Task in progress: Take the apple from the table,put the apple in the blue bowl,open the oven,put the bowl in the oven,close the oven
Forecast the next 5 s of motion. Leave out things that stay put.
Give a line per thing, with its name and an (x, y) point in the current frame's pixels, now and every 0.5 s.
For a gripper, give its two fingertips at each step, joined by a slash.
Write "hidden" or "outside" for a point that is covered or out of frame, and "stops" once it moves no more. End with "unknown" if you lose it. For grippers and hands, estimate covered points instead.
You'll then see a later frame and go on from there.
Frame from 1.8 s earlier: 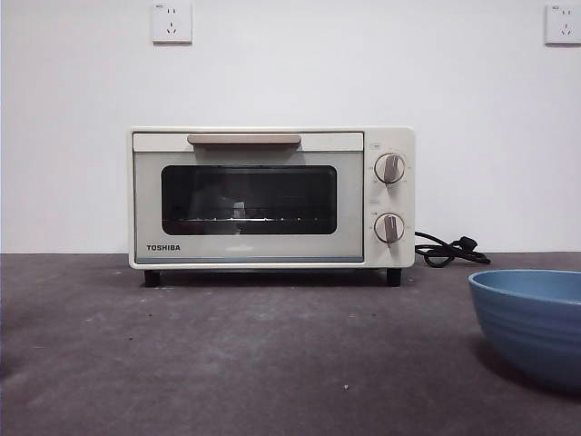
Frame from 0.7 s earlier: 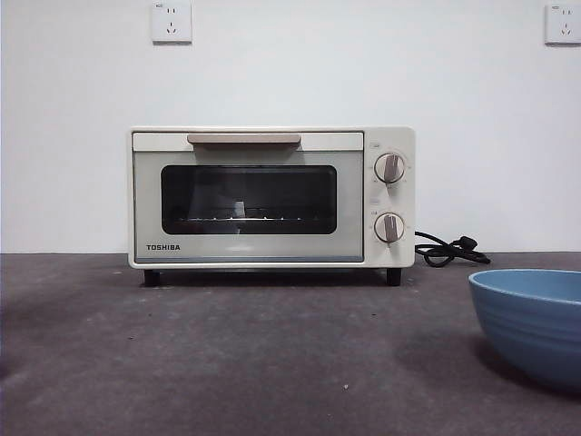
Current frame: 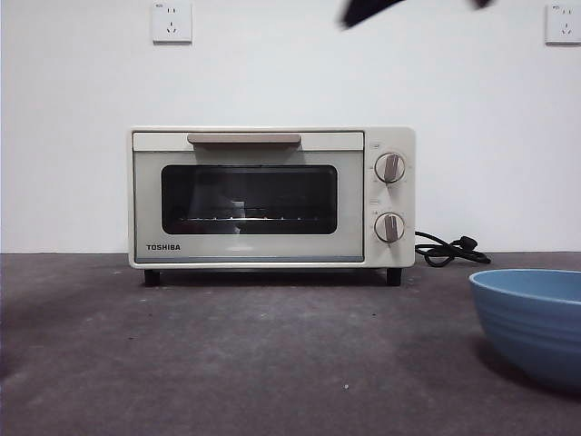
red-yellow apple: hidden hidden hidden hidden hidden hidden (100, 100) (312, 36) (505, 136) (560, 244) (568, 299)
right gripper: (263, 0)/(344, 26) (48, 89)/(130, 133) (0, 131)/(26, 175) (0, 194)/(2, 234) (0, 256)/(0, 292) (0, 240)/(28, 273) (56, 88)/(145, 109) (253, 40)/(359, 29) (443, 147)/(545, 122) (495, 249)/(579, 229) (498, 296)/(579, 277)

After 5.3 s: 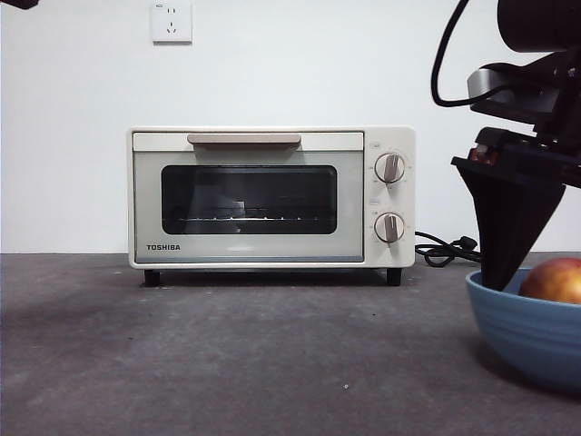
oven door with glass window: (248, 197) (248, 197) (248, 197) (248, 197) (247, 198) (244, 205) (239, 228) (235, 272) stops
left gripper: (35, 5)/(37, 2) (98, 24)/(103, 18) (192, 81)/(195, 75) (225, 125)/(229, 121) (236, 138)/(241, 134) (249, 162)/(254, 157) (237, 217)/(243, 211) (195, 298)/(202, 293) (182, 232)/(190, 225) outside outside
right gripper: (491, 295)/(579, 277) (487, 143)/(579, 125) outside outside outside outside outside outside outside outside outside

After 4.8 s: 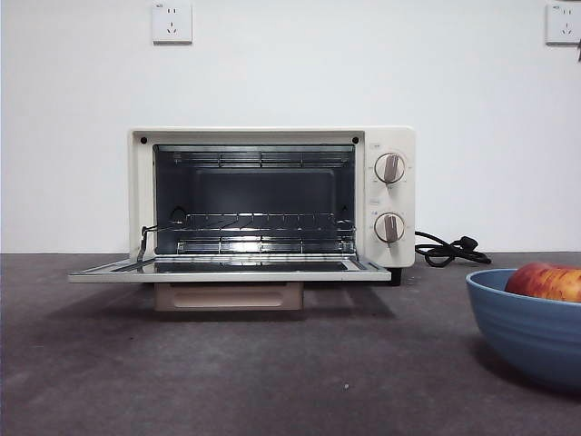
red-yellow apple: (561, 312) (563, 311) (549, 283) (443, 197) (325, 170) (291, 173) (293, 181) (296, 188) (290, 191) stops
blue bowl: (551, 327) (553, 326) (539, 300) (439, 214) (324, 182) (287, 184) (288, 190) (293, 196) stops
right gripper: outside outside (579, 280)/(579, 283) (503, 205)/(505, 209) (375, 181)/(379, 185) (331, 184)/(336, 187) (327, 191)/(332, 196) (326, 196)/(334, 203) (319, 194)/(336, 205) (312, 181)/(334, 191) (312, 152)/(337, 161)

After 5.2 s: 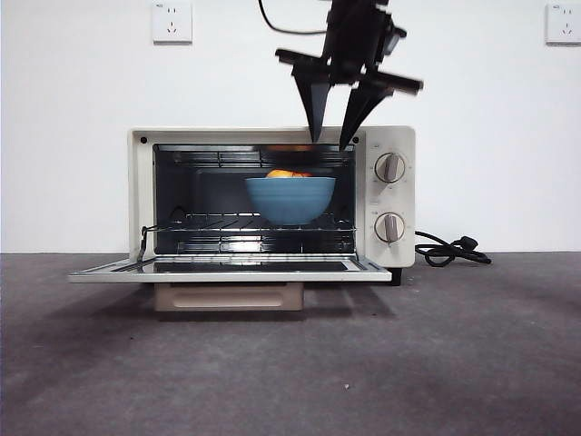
blue bowl: (290, 199) (290, 199) (290, 199) (290, 199) (290, 199) (290, 199) (290, 199) (290, 194) (290, 186) (290, 184) (288, 190)
oven door with glass window: (235, 272) (235, 272) (235, 272) (235, 272) (235, 272) (235, 272) (235, 270) (236, 256) (242, 216) (245, 199) (247, 196)
left gripper: outside outside (40, 88)/(47, 81) (38, 187)/(43, 181) (43, 275)/(49, 268) (67, 312)/(72, 306) (81, 299)/(86, 294) (93, 281)/(97, 276) (112, 199)/(116, 195) (123, 160)/(127, 156) (130, 136)/(133, 132)
right gripper: (314, 143)/(341, 151) (302, 49)/(332, 58) outside outside outside outside outside outside outside outside outside

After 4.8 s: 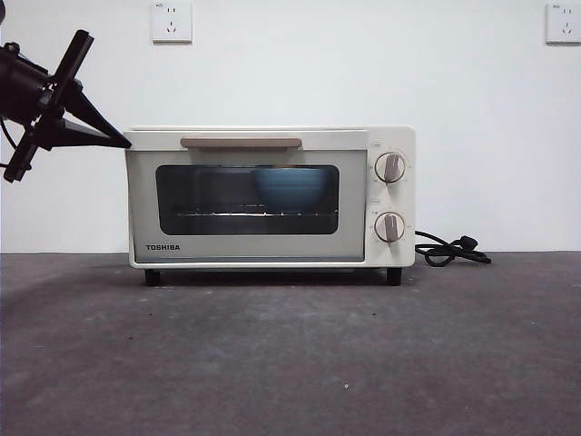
left gripper: (128, 148)/(132, 144) (132, 121)/(135, 117) (119, 74)/(121, 70) (91, 24)/(94, 18) outside outside outside outside outside outside outside

